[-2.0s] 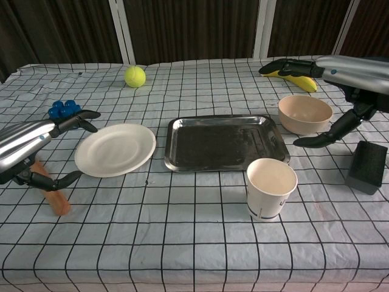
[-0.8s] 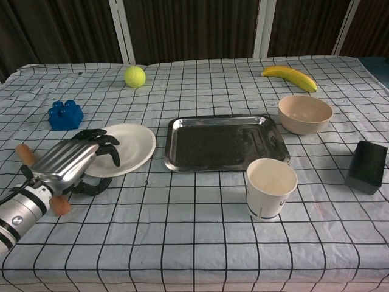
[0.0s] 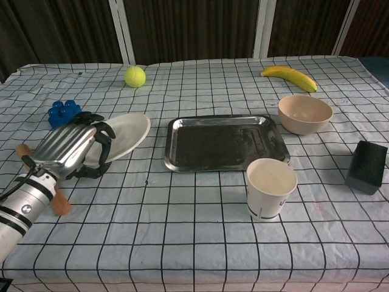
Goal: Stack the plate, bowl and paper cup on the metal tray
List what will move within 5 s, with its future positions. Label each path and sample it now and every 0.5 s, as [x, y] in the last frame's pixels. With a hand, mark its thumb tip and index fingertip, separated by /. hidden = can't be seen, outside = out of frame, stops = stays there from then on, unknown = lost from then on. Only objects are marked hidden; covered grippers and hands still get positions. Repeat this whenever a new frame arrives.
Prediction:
white paper plate: [112, 140] [119, 103] [171, 101] [201, 122] [206, 139] [211, 145] [209, 143] [207, 137] [200, 139] [202, 141] [202, 141]
left robot hand: [111, 163]/[101, 165] [114, 133]/[103, 137] [159, 137]/[148, 139] [189, 149]/[179, 152] [199, 159]/[191, 159] [204, 168]/[214, 122] [185, 163]/[212, 107] [178, 149]/[201, 103] [161, 141]/[186, 96] [135, 137]/[162, 94] [80, 131]/[105, 83]

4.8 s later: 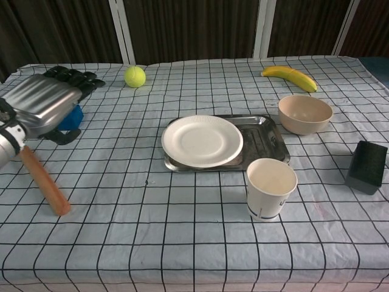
beige bowl: [305, 114] [305, 114] [305, 114] [305, 114] [303, 105] [268, 89] [206, 119] [206, 124] stops
right robot hand: outside [375, 113]/[348, 61] [347, 121]/[333, 92] [320, 127]/[319, 119] [314, 111]/[312, 101] [274, 97]/[272, 85] [213, 128]/[210, 118] [226, 129]/[210, 105] [260, 137]/[228, 98] [305, 168]/[261, 125] [306, 206]/[276, 183]

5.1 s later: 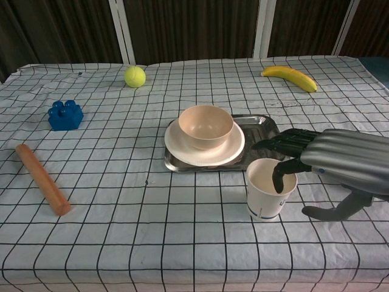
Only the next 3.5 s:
white paper cup: [270, 189] [271, 186] [230, 100] [205, 103] [205, 120] [208, 120] [211, 119] [206, 119]
right robot hand: [303, 210]/[280, 192] [286, 182]/[277, 171] [242, 97]/[236, 83] [211, 101]/[205, 88] [213, 121]/[202, 105] [232, 128]/[214, 107] [256, 132]/[232, 107] [263, 122]/[232, 78]

